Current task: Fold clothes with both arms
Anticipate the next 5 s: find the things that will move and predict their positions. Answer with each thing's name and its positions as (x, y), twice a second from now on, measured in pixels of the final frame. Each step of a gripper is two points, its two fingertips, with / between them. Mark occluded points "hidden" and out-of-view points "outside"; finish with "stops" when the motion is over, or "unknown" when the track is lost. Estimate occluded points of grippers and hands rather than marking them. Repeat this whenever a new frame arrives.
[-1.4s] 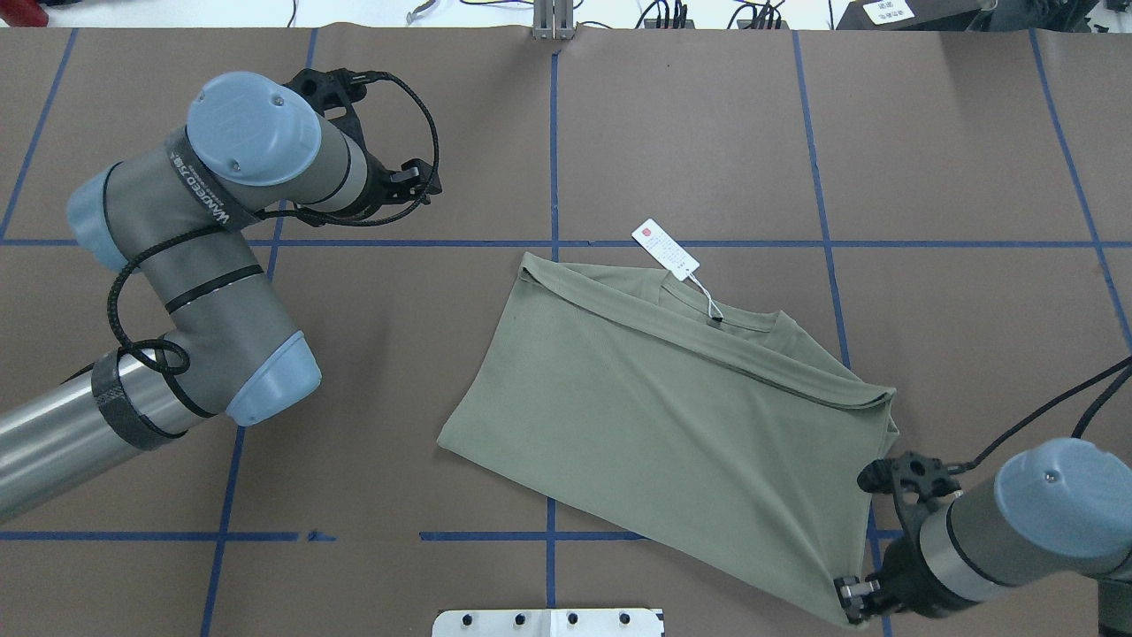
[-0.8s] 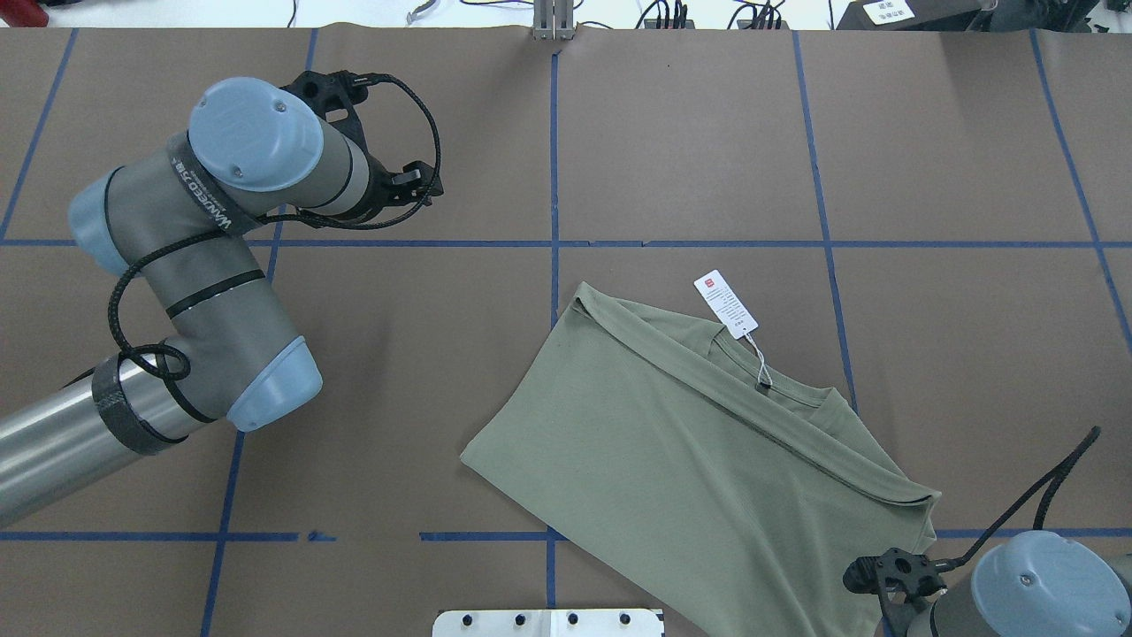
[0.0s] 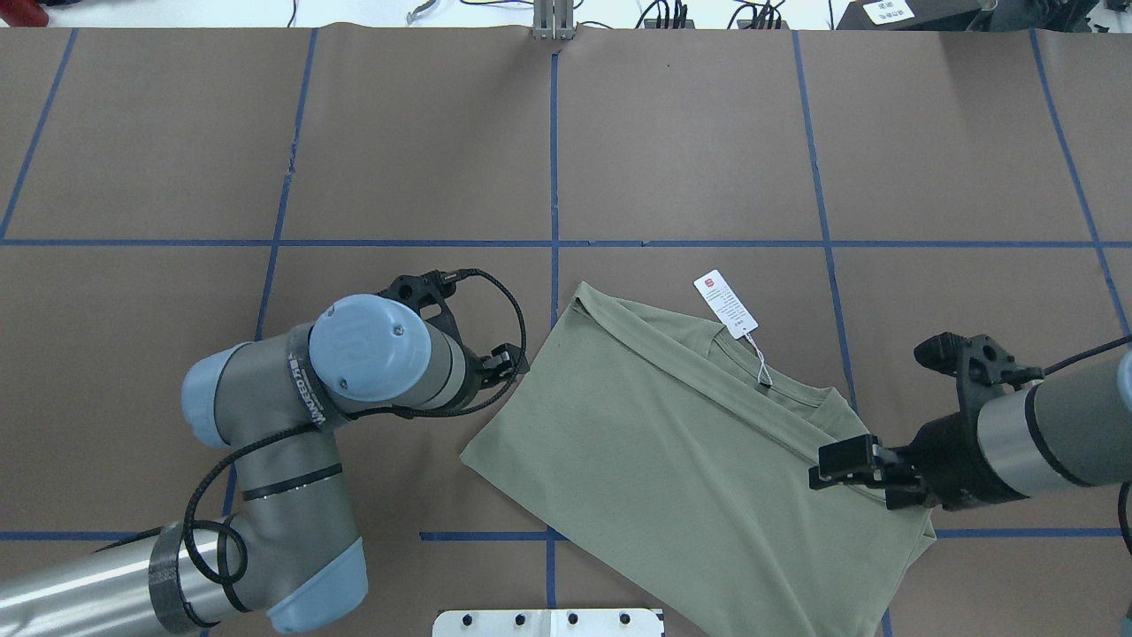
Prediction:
olive green T-shirt: (704, 471) (704, 471) (704, 471) (704, 471) (704, 471) (698, 466) (677, 450) (621, 392) (568, 335) (562, 312) (561, 304)
robot's left gripper: (441, 388)/(505, 365) (462, 445)/(523, 417) (459, 455)/(517, 428) (455, 461)/(509, 435) (467, 464)/(500, 448) (484, 451)/(487, 450) (465, 385)/(468, 384) (436, 274)/(439, 273) (441, 171)/(443, 170) (477, 125)/(482, 124) (438, 98)/(488, 98)
robot's right gripper: (811, 485)/(881, 503) (812, 426)/(880, 449) (812, 423)/(880, 447) (815, 424)/(883, 449) (816, 425)/(884, 449) (817, 423)/(885, 447) (820, 412)/(888, 437) (820, 408)/(888, 433) (817, 406)/(885, 432) (818, 405)/(886, 430) (799, 384)/(866, 408)

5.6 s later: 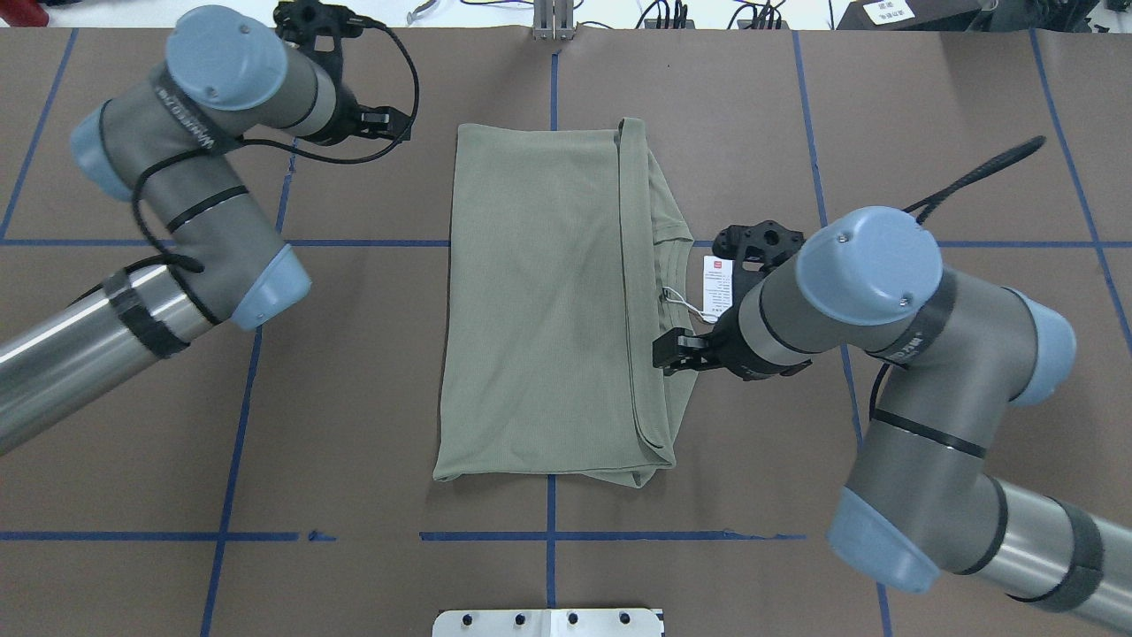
robot's left gripper: (341, 124)/(405, 130) (277, 202)/(349, 209) (298, 251)/(371, 255) (300, 253)/(373, 257) (302, 256)/(375, 260) (312, 267)/(384, 271) (321, 278)/(393, 283) stops
robot's right gripper: (671, 370)/(743, 374) (638, 423)/(705, 410) (638, 439)/(703, 423) (645, 443)/(710, 426) (658, 444)/(723, 427) (688, 440)/(752, 424) (685, 436)/(751, 419) (637, 395)/(701, 376) (643, 385)/(705, 365) (648, 388)/(710, 369) (665, 389)/(727, 371)

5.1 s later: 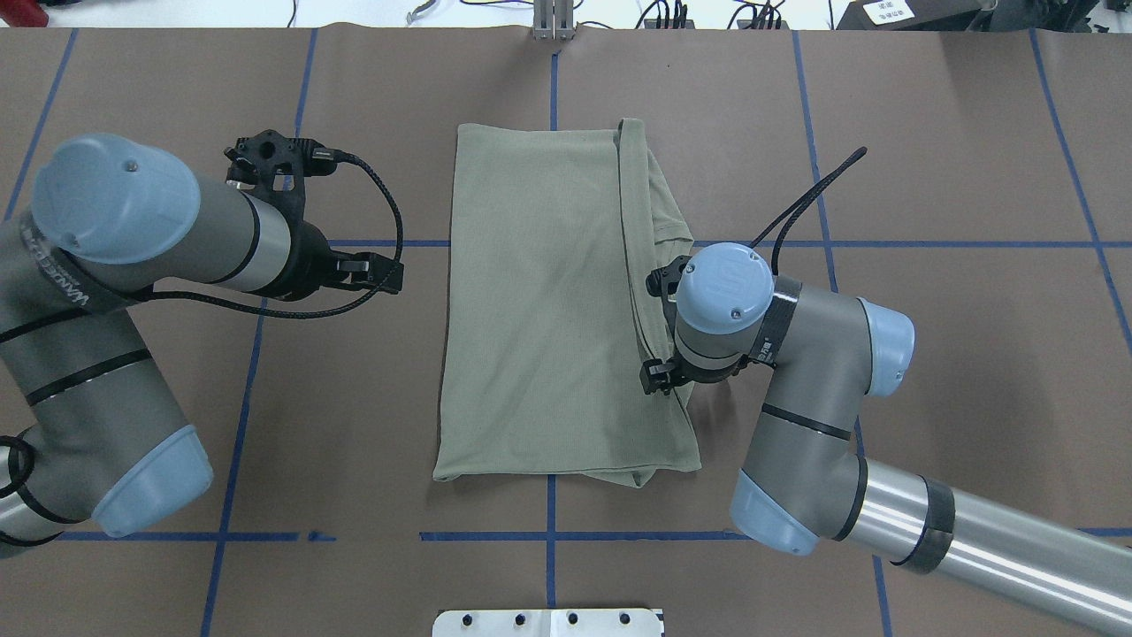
robot's left gripper: (322, 279)/(394, 284) (327, 279)/(399, 283) (331, 277)/(403, 282) (332, 276)/(404, 282) (329, 278)/(401, 283) (326, 280)/(398, 285) (329, 279)/(400, 284) (333, 279)/(404, 284) (337, 276)/(409, 281) (334, 263)/(407, 268) (329, 248)/(404, 254)
robot's right gripper: (668, 388)/(730, 370) (707, 390)/(769, 372) (700, 366)/(764, 349) (653, 325)/(715, 309) (649, 302)/(710, 286) (654, 304)/(715, 288) (662, 306)/(722, 290) (694, 292)/(753, 274) (693, 270)/(753, 252) (651, 232)/(708, 215) (630, 211)/(685, 194)

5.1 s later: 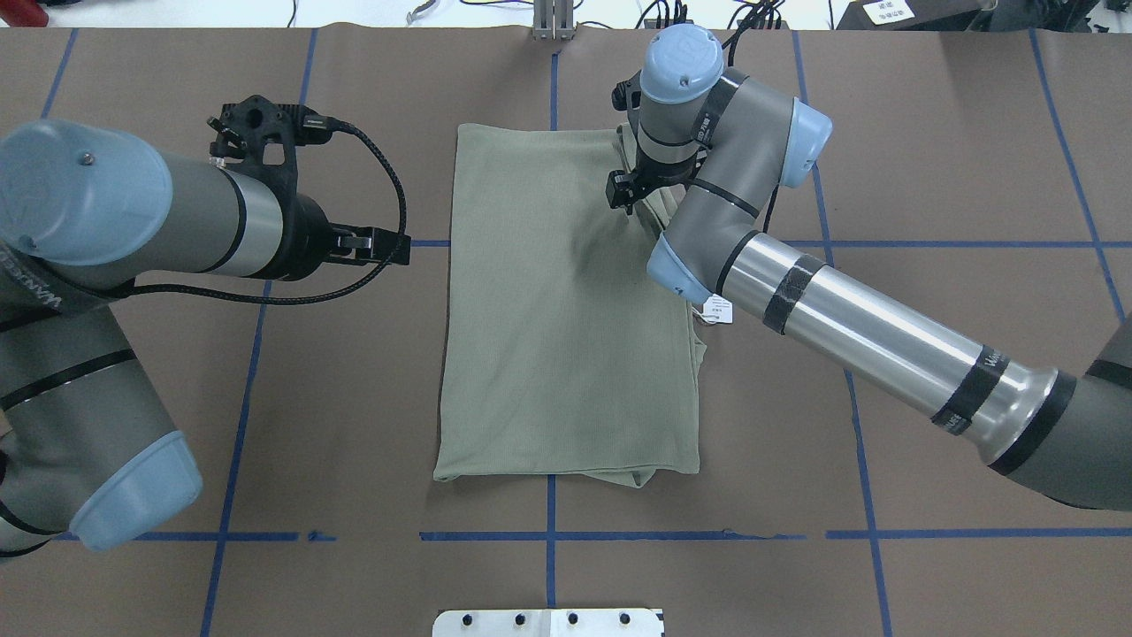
robot's left gripper: (328, 248)/(403, 254) (329, 247)/(404, 253) (331, 247)/(406, 253) (333, 247)/(408, 254) (333, 271)/(407, 271) (348, 377)/(410, 358) (408, 481)/(469, 454) (429, 477)/(491, 450) (425, 470)/(483, 444) (437, 467)/(490, 444) (451, 457)/(478, 445)
robot's right gripper: (630, 210)/(685, 193) (642, 205)/(696, 188) (659, 192)/(714, 173) (674, 188)/(729, 169) (674, 202)/(731, 185) (682, 276)/(746, 265) (687, 333)/(758, 329) (690, 346)/(761, 344) (691, 349)/(762, 347) stops

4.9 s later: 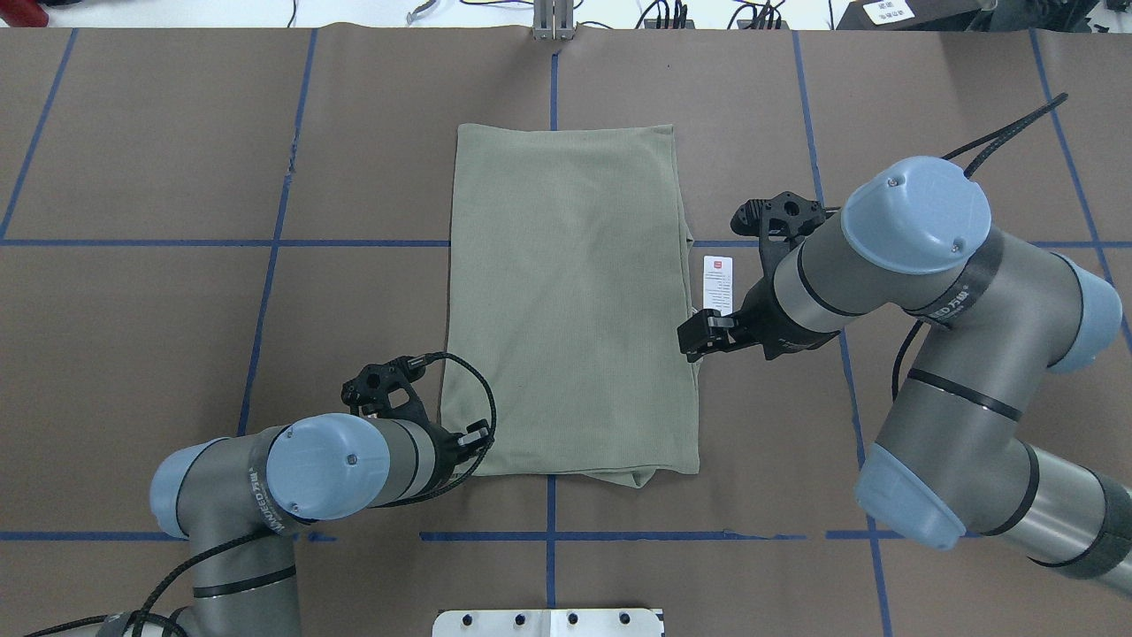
olive green T-shirt: (570, 304) (570, 307) (570, 309) (570, 310) (570, 310) (570, 310) (570, 310) (570, 310) (571, 313) (571, 315) (566, 349)
robot's left gripper: (450, 459)/(480, 445) (463, 455)/(468, 452) (475, 460)/(478, 458) (477, 464)/(481, 462) (478, 464)/(481, 463) (477, 465)/(481, 463) (477, 465)/(481, 463) (477, 464)/(481, 463) (476, 465)/(480, 463) (475, 465)/(479, 463) (479, 495)/(483, 493)
robot's right gripper: (691, 355)/(761, 352) (679, 375)/(750, 373) (649, 421)/(721, 429) (629, 454)/(695, 485) (640, 451)/(699, 492) (639, 445)/(697, 485) (638, 445)/(695, 484) (639, 447)/(692, 484) (652, 460)/(666, 470) (646, 461)/(649, 463) (638, 473)/(642, 476)

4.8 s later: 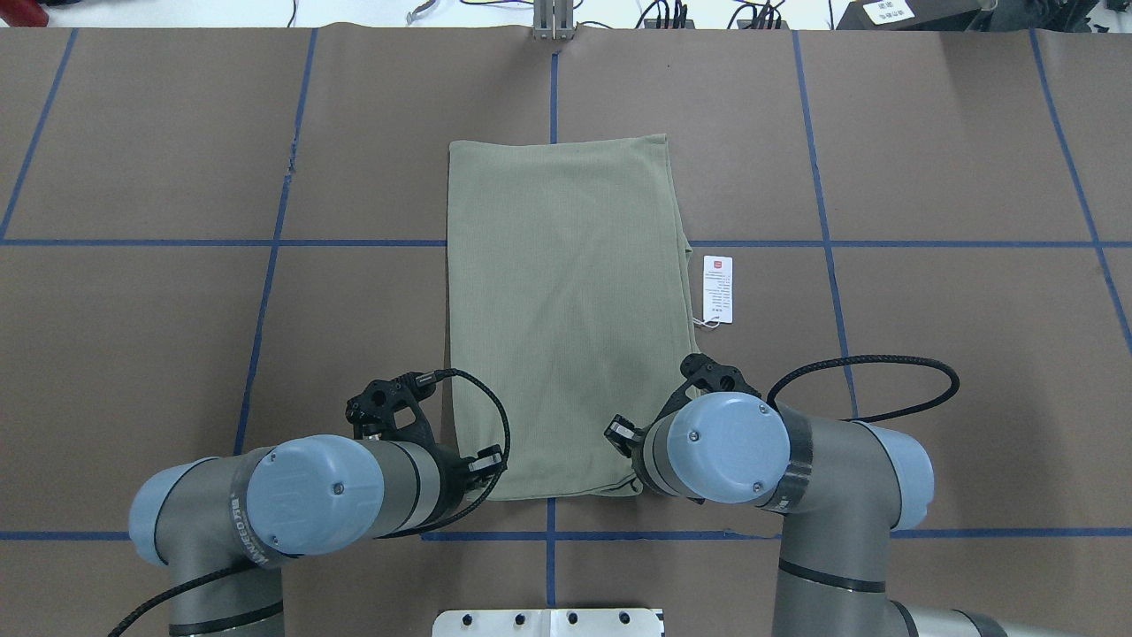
olive green T-shirt: (570, 322) (561, 388) (562, 412) (562, 385) (560, 349) (559, 333) (557, 321) stops
robot's left gripper: (477, 472)/(481, 470) (468, 542)/(473, 541) (449, 570)/(454, 569) (456, 484)/(460, 482) (458, 375)/(461, 373) (470, 320)/(474, 318) (458, 259)/(464, 256) (382, 190)/(438, 167) (320, 142)/(387, 125) (109, 101)/(185, 107) outside
robot's right gripper: (640, 462)/(644, 464) (649, 523)/(653, 526) (658, 560)/(663, 562) (636, 429)/(640, 432) (631, 325)/(634, 328) (616, 287)/(619, 290) (626, 254)/(631, 259) (627, 192)/(660, 227) (703, 137)/(758, 172) (916, 123)/(980, 133) (1094, 209)/outside

